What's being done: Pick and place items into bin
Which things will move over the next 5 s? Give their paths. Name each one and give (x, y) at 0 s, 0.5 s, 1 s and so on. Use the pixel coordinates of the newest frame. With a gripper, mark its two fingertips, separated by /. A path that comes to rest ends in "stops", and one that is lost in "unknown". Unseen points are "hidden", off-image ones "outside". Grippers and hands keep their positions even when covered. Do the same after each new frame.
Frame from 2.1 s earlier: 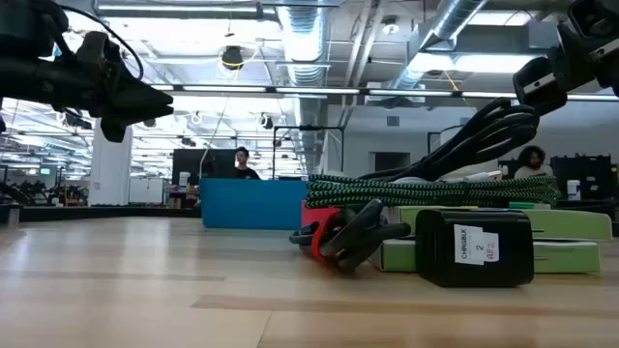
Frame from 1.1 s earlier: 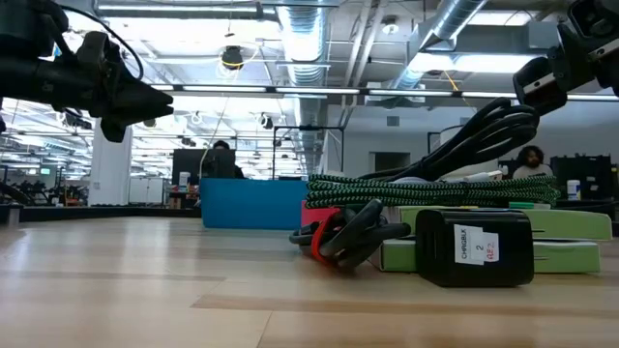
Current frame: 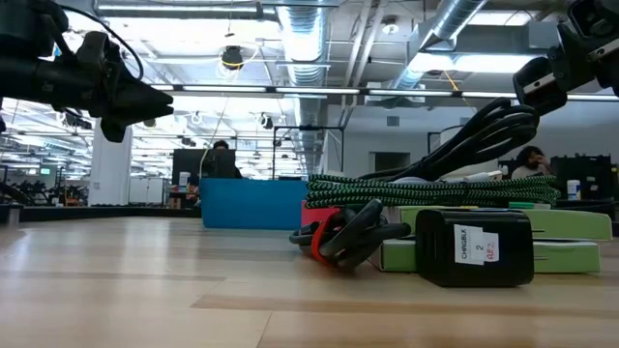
robot's right gripper: (598, 8)/(562, 30) (598, 8)/(562, 30) (598, 8)/(562, 30) (598, 8)/(562, 30) (598, 8)/(562, 30) (598, 9)/(562, 30) (598, 8)/(562, 30) (598, 8)/(562, 30) (598, 8)/(562, 30) outside/(580, 27) (611, 10)/(572, 32)

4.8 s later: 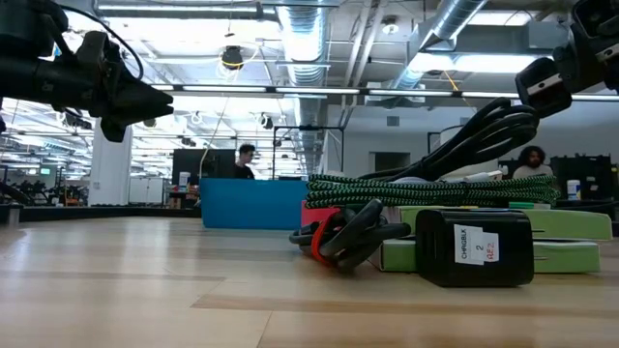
robot's left gripper: (173, 111)/(173, 103) (173, 111)/(173, 103) (173, 112)/(173, 104) (173, 112)/(173, 105) (173, 111)/(173, 103) (174, 81)/(172, 71) outside outside (287, 24)/(283, 19) (339, 52)/(327, 44) (349, 53)/(331, 48)
robot's right gripper: (617, 7)/(577, 30) (606, 12)/(568, 33) outside outside outside/(512, 2) outside/(510, 9) stops

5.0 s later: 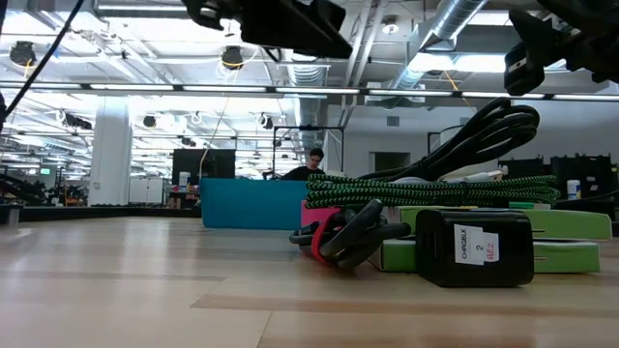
robot's left gripper: (349, 53)/(331, 48) (372, 25)/(360, 21) (372, 28)/(361, 22) (370, 35)/(361, 30) (389, 81)/(374, 74) (408, 104)/(388, 100) (404, 107)/(383, 103) (404, 107)/(383, 103) (401, 98)/(382, 94) (409, 135)/(390, 132) (420, 163)/(401, 160)
robot's right gripper: outside/(509, 13) outside/(509, 13) outside/(509, 13) outside/(509, 13) (530, 9)/(508, 25) (527, 40)/(506, 55) (527, 52)/(506, 66) (528, 65)/(507, 76) stops

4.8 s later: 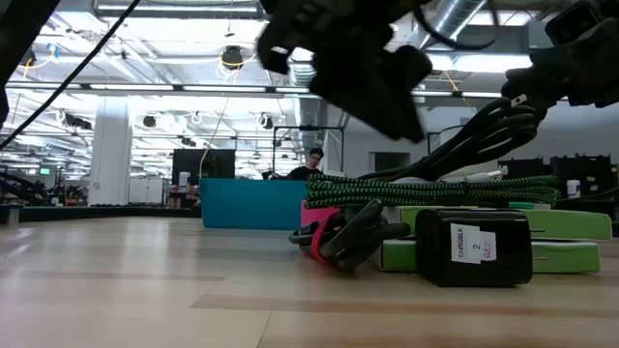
black coiled cable: (457, 149) (454, 150) (452, 151) (447, 143) (440, 133) (434, 124) (431, 108) (424, 100) (394, 127) (380, 151) (368, 163)
robot's left gripper: (421, 141)/(402, 138) (420, 162)/(400, 158) (414, 190)/(394, 185) (419, 188)/(400, 183) (412, 176)/(408, 175) (413, 149)/(409, 147) (432, 101)/(429, 100) (417, 108)/(416, 107) (390, 126)/(391, 126) (373, 159)/(374, 159) (363, 165)/(365, 164)

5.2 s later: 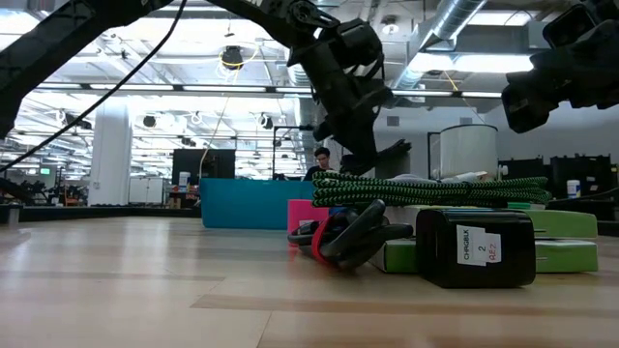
robot's left gripper: (372, 161)/(374, 160) (366, 167)/(368, 166) (364, 167)/(370, 165) (367, 166)/(374, 163) (340, 90)/(343, 85) outside (253, 31)/(254, 23) (246, 64)/(247, 58) stops
robot's right gripper: (528, 64)/(508, 78) (528, 64)/(508, 78) (528, 64)/(508, 78) (528, 64)/(508, 78) (528, 64)/(508, 78) (528, 65)/(508, 78) (527, 55)/(506, 69) (517, 21)/(499, 40) (498, 93)/(489, 107) (554, 93)/(534, 106) (542, 123)/(526, 133)

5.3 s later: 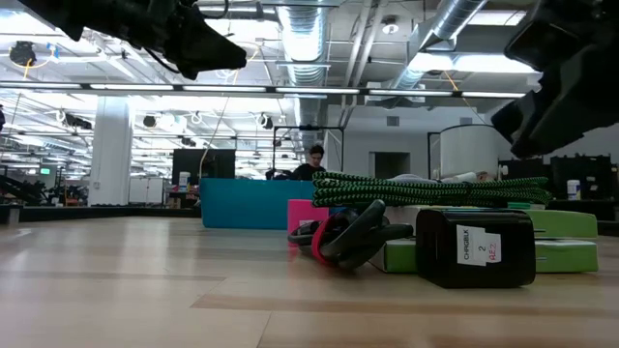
green braided cable: (430, 191) (430, 191) (430, 191) (430, 191) (430, 191) (430, 191) (427, 191) (424, 190) (404, 151) (385, 112) (366, 72)
robot's right gripper: (529, 146)/(514, 154) (542, 148)/(509, 163) (558, 171)/(518, 183) (550, 197)/(516, 203) (546, 198)/(520, 203) (543, 199)/(526, 202) (539, 199)/(529, 201) (535, 200)/(533, 201) (534, 199)/(533, 200) (512, 137)/(512, 137) (438, 82)/(438, 82)

